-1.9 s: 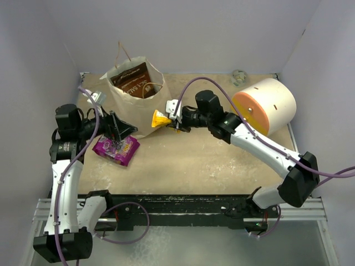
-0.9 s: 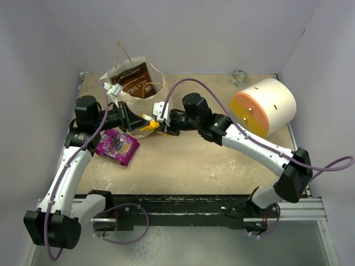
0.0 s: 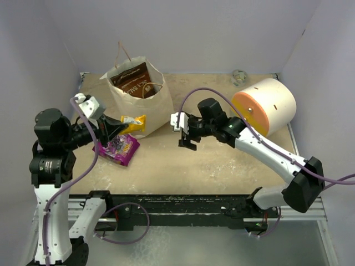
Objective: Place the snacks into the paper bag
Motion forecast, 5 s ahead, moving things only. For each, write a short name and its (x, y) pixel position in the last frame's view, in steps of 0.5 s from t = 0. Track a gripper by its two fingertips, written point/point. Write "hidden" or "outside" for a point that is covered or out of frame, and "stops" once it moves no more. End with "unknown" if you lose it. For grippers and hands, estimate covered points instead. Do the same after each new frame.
yellow snack packet: (133, 124) (114, 99) (118, 75) (127, 73) (136, 72) (136, 87) (137, 95) stops
robot's left gripper: (128, 123)/(128, 123) (111, 97)/(111, 97) (114, 73)/(114, 73) (121, 64)/(121, 64) (134, 68)/(134, 68) (130, 75)/(138, 84) (114, 71)/(130, 85) (85, 111)/(104, 120) (93, 136)/(108, 141) (93, 145)/(106, 147) (105, 146)/(108, 146)
robot's right gripper: (178, 145)/(178, 127) (192, 144)/(194, 125) (196, 142)/(199, 124) (195, 141)/(198, 123) (195, 142)/(198, 124) (194, 143)/(197, 125) (194, 142)/(197, 124) (195, 138)/(200, 120) stops

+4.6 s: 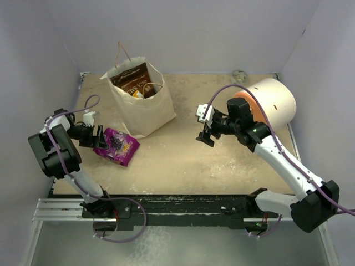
purple snack pouch: (116, 147) (109, 143) (103, 139) (99, 127) (112, 97) (125, 68) (133, 67) (137, 77) (143, 87) (148, 95) (148, 97)
robot's left gripper: (97, 146)/(108, 147) (106, 146)/(107, 146) (98, 142)/(98, 142) (85, 122)/(85, 122) (75, 79)/(75, 79) (111, 55)/(111, 55) (126, 60)/(126, 60) (127, 69)/(127, 69) (140, 88)/(140, 88) (145, 96)/(146, 96) (143, 100)/(147, 103)

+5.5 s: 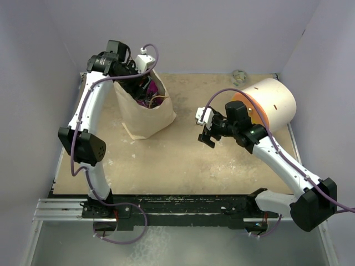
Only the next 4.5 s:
robot's left gripper: (137, 88)/(147, 98) (117, 66)/(135, 81) (86, 71)/(111, 81) (79, 83)/(105, 86) (78, 90)/(104, 95) (79, 98)/(105, 103) (81, 100)/(106, 104) (78, 101)/(104, 105) (74, 102)/(100, 105) (74, 102)/(100, 105)
robot's right gripper: (198, 139)/(203, 121) (200, 135)/(208, 116) (201, 105)/(218, 90) (205, 90)/(225, 79) (225, 99)/(249, 92) (242, 95)/(267, 90) (247, 96)/(272, 92) stops

